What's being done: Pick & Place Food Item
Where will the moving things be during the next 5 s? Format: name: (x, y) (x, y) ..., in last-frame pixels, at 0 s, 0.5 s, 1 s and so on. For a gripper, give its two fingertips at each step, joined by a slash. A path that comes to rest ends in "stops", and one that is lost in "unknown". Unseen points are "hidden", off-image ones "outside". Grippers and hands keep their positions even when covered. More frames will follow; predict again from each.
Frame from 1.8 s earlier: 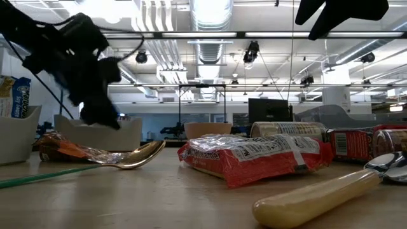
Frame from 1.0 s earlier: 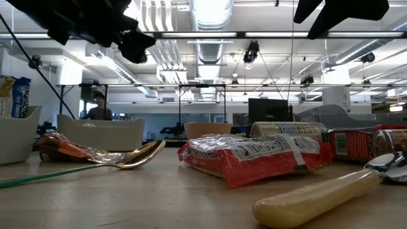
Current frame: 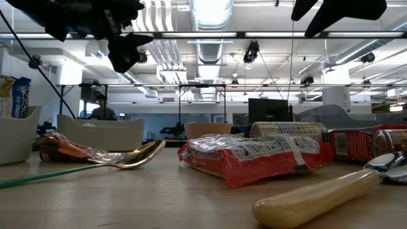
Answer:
orange snack packet: (80, 150) (80, 150) (80, 150) (80, 150) (80, 150) (80, 150) (81, 150) (82, 150) (90, 141) (121, 96) (151, 53)
robot's left gripper: (151, 39)/(142, 8) (134, 67)/(127, 41) (123, 122)/(107, 104) (132, 140)/(115, 133) (123, 150)/(108, 143) (118, 150)/(104, 142) (119, 156)/(102, 149) (116, 163)/(105, 162) (117, 160)/(117, 160) (150, 91)/(150, 91) (173, 30)/(173, 30)
robot's right gripper: (295, 22)/(306, 37) (293, 23)/(303, 37) (293, 22)/(301, 36) (293, 22)/(300, 36) (293, 22)/(300, 36) (294, 23)/(300, 36) (294, 23)/(300, 36) (293, 21)/(299, 35) (293, 21)/(299, 35) (283, 25)/(291, 36) (249, 17)/(258, 27)

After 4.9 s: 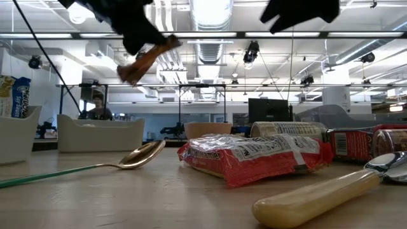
orange snack packet: (147, 60) (170, 25) (185, 9) (184, 5) (185, 1) (191, 2) (199, 11) (204, 28) (202, 41) (194, 51) (189, 55)
robot's left gripper: (166, 41)/(166, 41) outside outside outside outside outside outside outside (196, 21)/(190, 7) (194, 43)/(186, 31) (179, 45)/(178, 44)
robot's right gripper: (260, 23)/(268, 32) (218, 7)/(228, 15) outside outside outside outside outside (203, 8)/(203, 8) (199, 29)/(199, 29) (188, 37)/(188, 37) (185, 36)/(185, 37)

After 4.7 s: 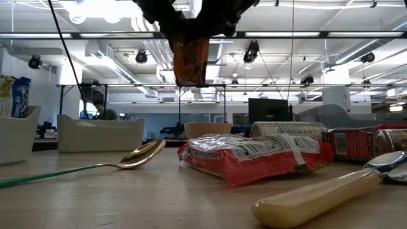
orange snack packet: (191, 56) (188, 55) (185, 54) (174, 54) (152, 69) (136, 83) (128, 89) (124, 100) (123, 110) (123, 119) (123, 125)
robot's left gripper: (190, 42)/(184, 33) (179, 45)/(179, 44) (178, 46)/(178, 46) (169, 50)/(169, 50) (145, 56)/(145, 56) (130, 91)/(130, 91) (123, 92)/(123, 92) (114, 95)/(114, 95) (114, 106)/(114, 106) (120, 116)/(120, 116) (119, 123)/(119, 123)
robot's right gripper: (186, 39)/(186, 39) (185, 36)/(185, 36) (184, 35)/(184, 36) (181, 30)/(189, 40) (210, 50)/(220, 59) (238, 86)/(245, 89) (249, 97)/(255, 99) (254, 103)/(259, 104) stops

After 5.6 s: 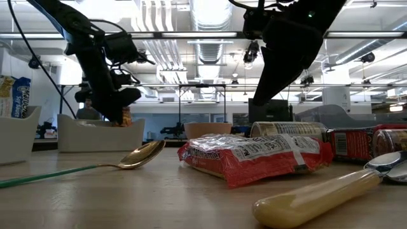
cream and gold drink can: (288, 135) (288, 135) (288, 135) (288, 135) (288, 135) (288, 135) (288, 135) (288, 135) (288, 135) (287, 135) (279, 124)
robot's left gripper: (116, 122)/(122, 123) (120, 112)/(131, 113) (127, 93)/(137, 92) (136, 76)/(142, 70) (133, 69)/(137, 62) stops
robot's right gripper: (255, 104)/(259, 104) (256, 106)/(260, 106) (257, 107)/(255, 103) (246, 99)/(249, 99) (245, 107)/(234, 102) (223, 88)/(224, 91) (262, 99)/(257, 100) (278, 104)/(266, 107) (306, 131)/(288, 130) (317, 150)/(296, 146) (307, 147)/(293, 143)

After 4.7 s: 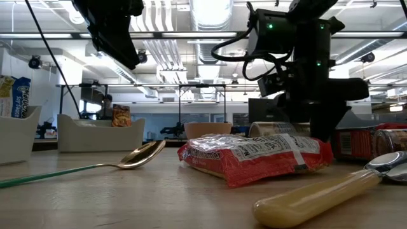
cream and gold drink can: (286, 135) (274, 116) (262, 97) (248, 75) (231, 48) (220, 29) (216, 23) (213, 19) (198, 19) (150, 48) (126, 75)
robot's left gripper: (135, 69)/(138, 64) (135, 69)/(138, 64) (144, 63)/(150, 55) (164, 47)/(174, 35) (179, 37)/(189, 20) (193, 36)/(206, 4) (208, 33)/outside (210, 27)/outside (198, 25)/outside (142, 53)/(152, 46) (123, 74)/(132, 75)
robot's right gripper: (313, 150)/(296, 145) (306, 145)/(292, 141) (298, 121)/(286, 118) (258, 78)/(255, 73) (243, 58)/(245, 51) (234, 46)/(238, 39) (227, 39)/(231, 33) (227, 39)/(231, 32) (225, 41)/(230, 33) (232, 49)/(241, 43) (247, 84)/(257, 75)

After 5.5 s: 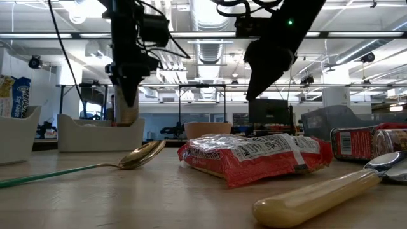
cream and gold drink can: (127, 105) (127, 115) (127, 123) (127, 126) stops
robot's left gripper: (123, 102)/(129, 106) (125, 114)/(129, 116) (122, 122)/(125, 124) (126, 122)/(130, 124) (126, 120)/(132, 124) (131, 111)/(137, 113) (130, 88)/(137, 88) (117, 61)/(126, 52) (111, 75)/(117, 71) (111, 78)/(117, 76) (111, 78)/(118, 76)
robot's right gripper: (249, 99)/(258, 90) (249, 99)/(258, 90) (248, 99)/(258, 90) (249, 99)/(258, 91) (248, 98)/(257, 91) (247, 98)/(257, 90) (246, 103)/(258, 95) (237, 115)/(254, 116) (241, 130)/(262, 138) (244, 131)/(258, 137) (242, 137)/(254, 142)

